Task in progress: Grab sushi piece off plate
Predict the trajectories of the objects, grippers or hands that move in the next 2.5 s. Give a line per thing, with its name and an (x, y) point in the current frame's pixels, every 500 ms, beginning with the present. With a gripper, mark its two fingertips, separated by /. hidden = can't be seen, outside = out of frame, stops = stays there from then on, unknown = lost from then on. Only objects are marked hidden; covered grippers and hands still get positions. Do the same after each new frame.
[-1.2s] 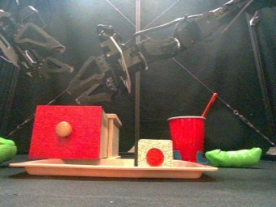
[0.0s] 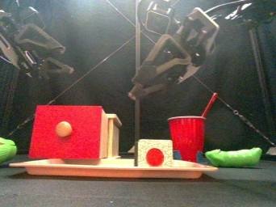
right gripper: (133, 80)/(130, 96) (141, 111)/(138, 115) (144, 138)/(142, 134) (142, 154)/(140, 148) (138, 153)/(138, 149) (130, 145)/(135, 145)

